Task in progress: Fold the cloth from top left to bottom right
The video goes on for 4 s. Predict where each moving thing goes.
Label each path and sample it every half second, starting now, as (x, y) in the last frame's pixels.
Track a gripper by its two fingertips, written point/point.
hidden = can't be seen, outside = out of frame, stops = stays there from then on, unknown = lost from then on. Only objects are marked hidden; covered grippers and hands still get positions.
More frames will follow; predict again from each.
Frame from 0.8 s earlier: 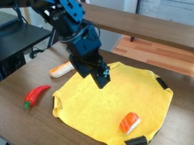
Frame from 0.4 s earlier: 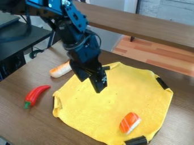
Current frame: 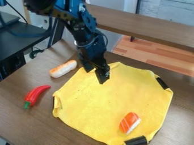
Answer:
yellow cloth: (112, 102) (112, 102) (112, 102) (112, 102) (112, 100) (112, 99) (113, 107) (112, 114) (112, 121)
black robot gripper: (102, 84)/(88, 72) (102, 80)/(90, 70) (103, 77)/(93, 68) (104, 74)/(95, 66) (105, 68)/(100, 63) (108, 66)/(106, 64) (115, 86)/(113, 85) (116, 107)/(114, 105) (117, 128)/(115, 126)

